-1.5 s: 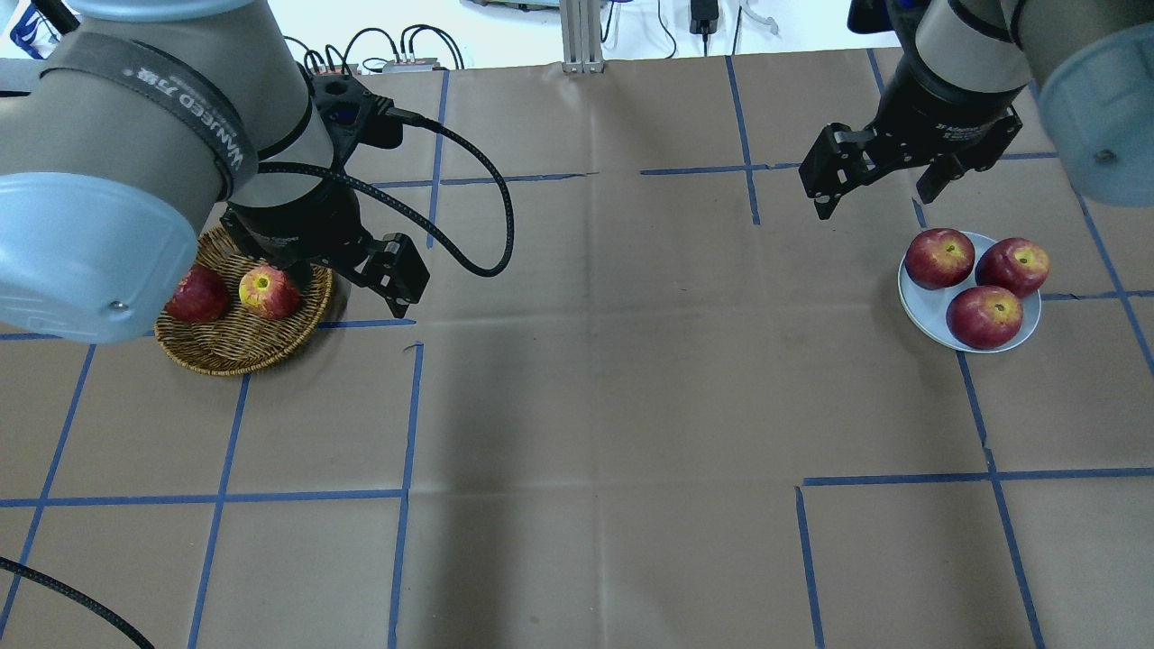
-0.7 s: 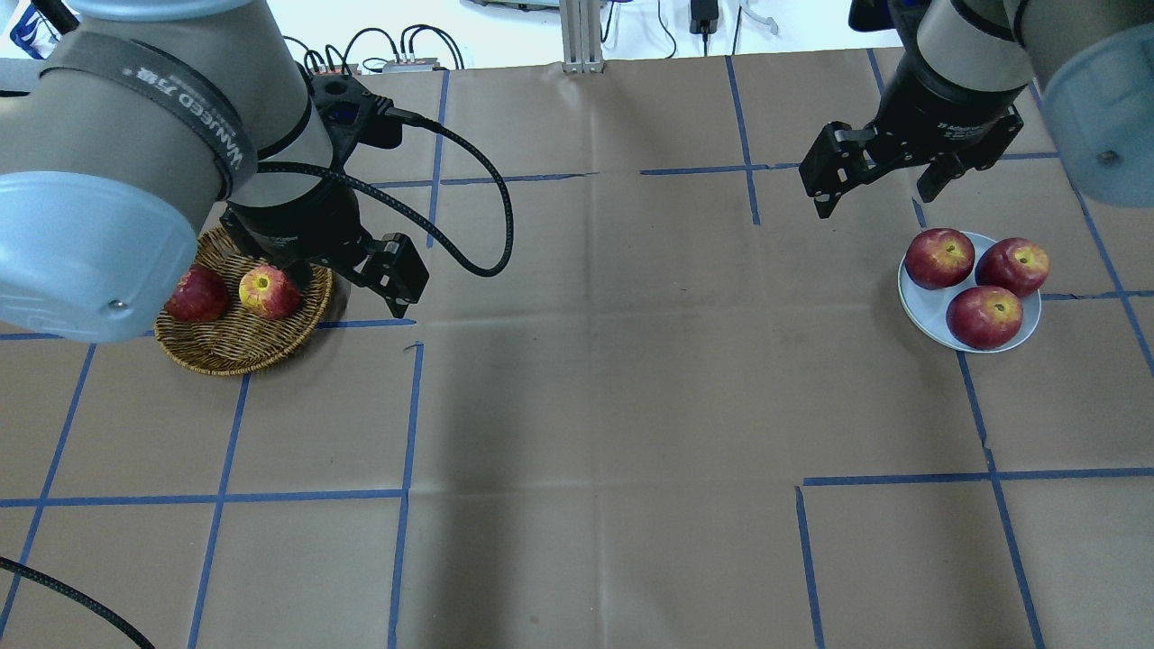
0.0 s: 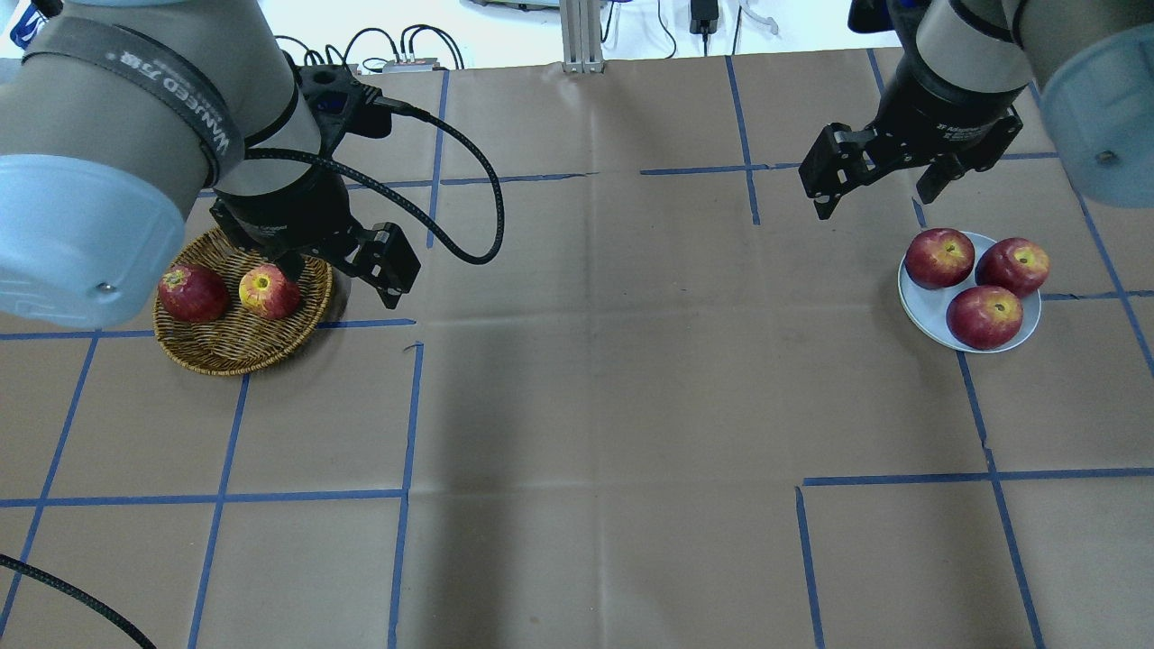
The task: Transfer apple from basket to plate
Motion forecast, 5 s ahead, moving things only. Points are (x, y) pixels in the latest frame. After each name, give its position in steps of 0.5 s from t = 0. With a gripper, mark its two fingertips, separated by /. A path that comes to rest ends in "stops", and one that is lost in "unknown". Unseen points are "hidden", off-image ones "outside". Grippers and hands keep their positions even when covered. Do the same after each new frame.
red and yellow apple: (269, 290) (269, 290) (269, 290) (269, 290) (269, 290) (269, 290) (269, 290) (275, 276) (344, 243) (474, 250) (564, 289)
robot's left gripper: (303, 274)/(391, 297) (299, 258)/(389, 281) (289, 253)/(376, 273) (231, 257)/(303, 279) (221, 250)/(281, 271) (229, 261)/(285, 278) (250, 277)/(301, 292) (271, 270)/(302, 279) (332, 218)/(367, 225) (476, 247)/(514, 250) (553, 280)/(589, 282)

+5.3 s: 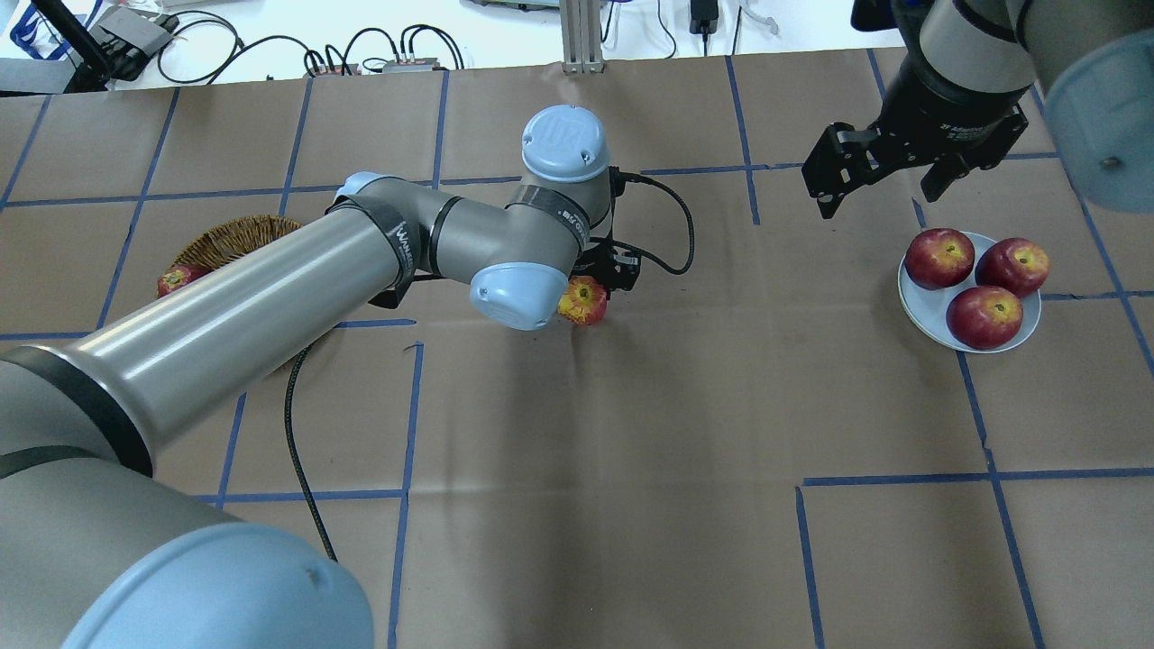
red and yellow apple: (582, 299) (584, 301) (584, 301) (584, 301) (584, 301) (584, 301) (584, 301) (584, 301) (601, 274) (731, 237) (911, 214)
robot's left gripper: (568, 288)/(604, 291) (572, 292)/(607, 294) (554, 283)/(616, 288) (442, 224)/(511, 230) (245, 191)/(324, 197) (188, 194)/(272, 199) (197, 224)/(283, 229) (194, 212)/(282, 215) (207, 213)/(294, 211) (179, 170)/(274, 168) (198, 172)/(289, 168)
robot's right gripper: (827, 208)/(922, 194) (827, 208)/(922, 193) (828, 204)/(924, 190) (817, 195)/(914, 186) (700, 203)/(787, 197) (584, 243)/(655, 239) (559, 282)/(623, 279) (562, 301)/(619, 298) (574, 280)/(613, 279) (701, 217)/(747, 214) (903, 222)/(952, 214)

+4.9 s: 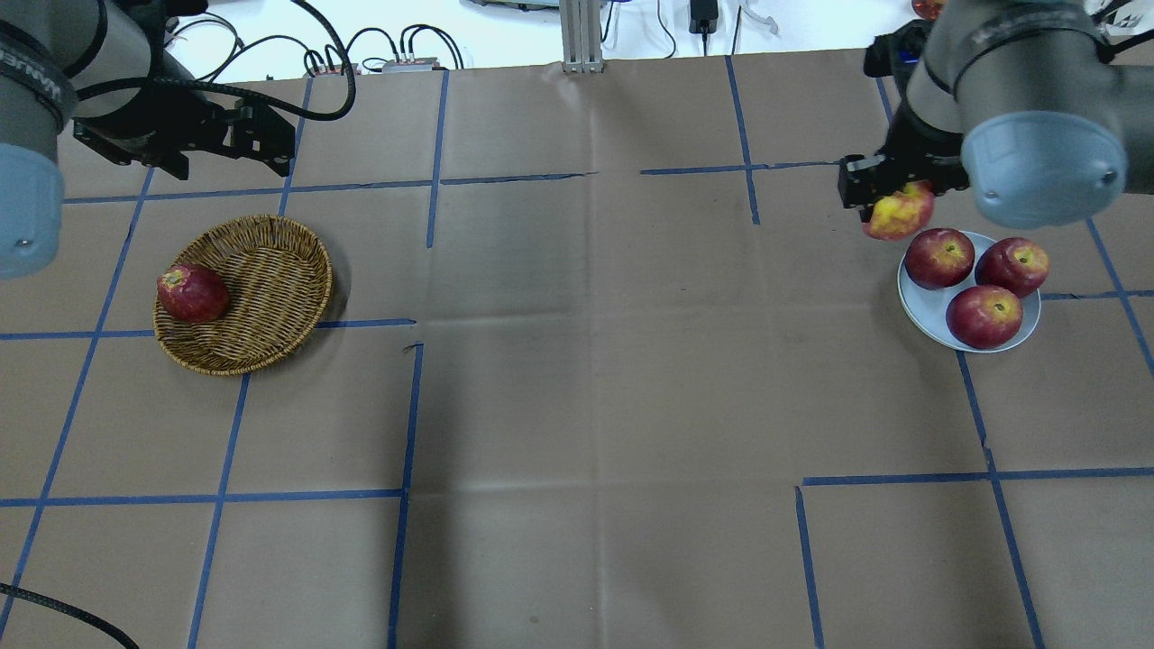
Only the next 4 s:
red and yellow apple: (896, 209) (976, 236) (1025, 258) (1014, 267) (1003, 262) stops
robot's left gripper: (191, 170)/(283, 167) (212, 184)/(301, 181) (218, 200)/(306, 198) (219, 200)/(307, 198) (251, 256)/(339, 256) (283, 293)/(371, 299) (292, 285)/(381, 291) stops
robot's right gripper: (868, 214)/(917, 207) (990, 247)/(1036, 238) (993, 258)/(1035, 248) (984, 265)/(1024, 255) (975, 263)/(1038, 249) (983, 217)/(1058, 199) (911, 202)/(997, 189) (810, 227)/(899, 213) (808, 218)/(900, 204)

